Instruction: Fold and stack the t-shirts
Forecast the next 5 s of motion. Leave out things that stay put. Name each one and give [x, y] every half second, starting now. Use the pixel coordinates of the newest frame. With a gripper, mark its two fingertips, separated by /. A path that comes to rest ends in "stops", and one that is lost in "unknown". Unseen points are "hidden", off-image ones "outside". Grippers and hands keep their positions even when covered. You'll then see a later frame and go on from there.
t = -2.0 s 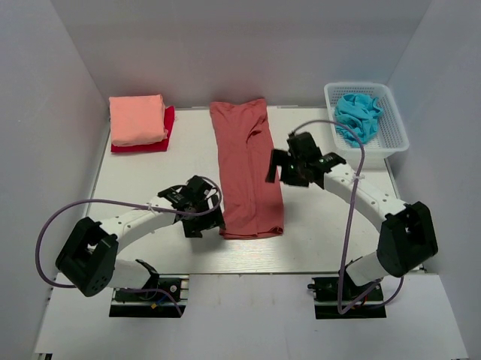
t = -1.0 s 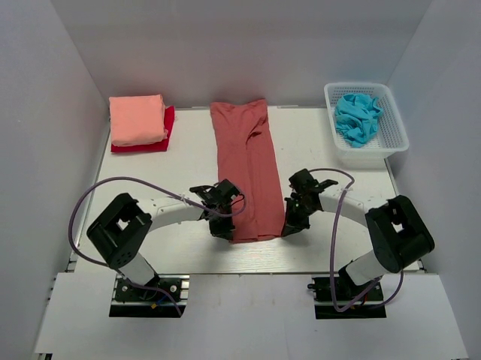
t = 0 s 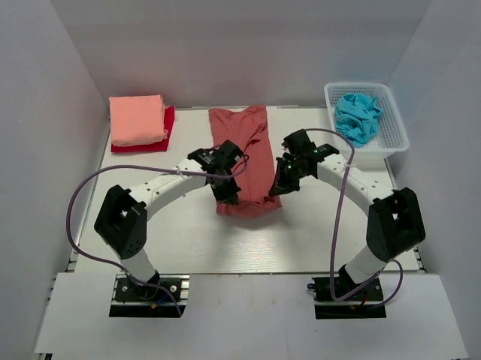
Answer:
dusty red t-shirt: [244, 163] [243, 154] [243, 151] [243, 150] [243, 149] [243, 149] [242, 168] [242, 178] [242, 180] [242, 182] [241, 185]
robot's left gripper: [235, 202]/[235, 202] [229, 157]/[229, 157] [225, 149]/[225, 149] [222, 144]/[223, 144] [203, 139]/[221, 129] [227, 160]/[244, 153] [228, 185]/[245, 180] [213, 195]/[235, 193] [205, 228]/[223, 226] [215, 225]/[221, 225] [217, 228]/[217, 228]
robot's right gripper: [270, 194]/[270, 194] [267, 151]/[267, 151] [265, 148]/[265, 148] [265, 141]/[265, 141] [259, 126]/[275, 134] [251, 155]/[267, 161] [253, 186]/[268, 190] [261, 201]/[279, 203] [268, 221]/[287, 226] [271, 220]/[282, 224] [274, 218]/[274, 218]

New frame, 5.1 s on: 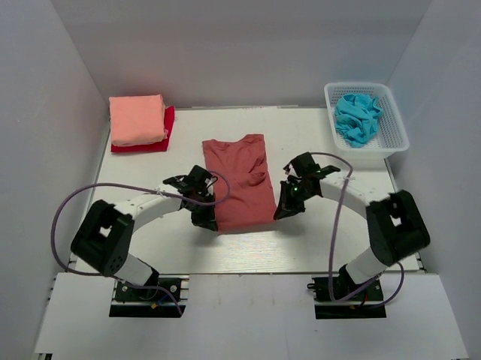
dusty red t-shirt: [240, 185] [244, 186] [246, 183] [245, 176] [243, 169] [243, 170] [243, 170] [240, 169] [241, 169] [242, 168] [243, 165]
robot's left gripper: [217, 229]/[217, 229] [220, 200]/[220, 200] [212, 181]/[212, 181] [211, 165]/[211, 165] [199, 148]/[221, 140] [218, 141]/[236, 134] [220, 172]/[236, 163] [212, 160]/[231, 153] [200, 168]/[221, 161] [211, 181]/[225, 177] [220, 169]/[222, 169]
robot's right gripper: [275, 217]/[275, 217] [276, 188]/[276, 188] [274, 161]/[274, 161] [268, 146]/[268, 146] [256, 134]/[273, 141] [255, 129]/[273, 136] [248, 153]/[261, 161] [248, 147]/[261, 155] [271, 136]/[288, 142] [284, 151]/[304, 157] [290, 154]/[310, 160]

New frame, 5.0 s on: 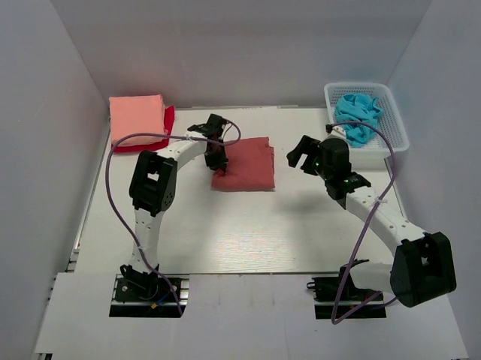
dusty red t-shirt: [243, 165] [219, 150] [193, 111] [156, 95] [149, 92] [139, 105] [135, 114] stops
robot's left gripper: [221, 171]/[223, 170] [200, 142]/[202, 143] [179, 102]/[181, 103] [140, 87]/[143, 88] [134, 86]/[136, 86] [120, 100]/[122, 100] [94, 102]/[118, 100] [120, 99]/[142, 96] [154, 133]/[172, 127] [151, 114]/[171, 109] [197, 156]/[219, 154]
robot's right gripper: [289, 154]/[310, 160] [297, 156]/[318, 162] [300, 160]/[321, 168] [297, 153]/[318, 161] [293, 153]/[314, 161] [292, 145]/[313, 154] [290, 142]/[312, 150] [289, 146]/[310, 154] [289, 152]/[310, 160] [288, 151]/[309, 158] [294, 151]/[316, 157]

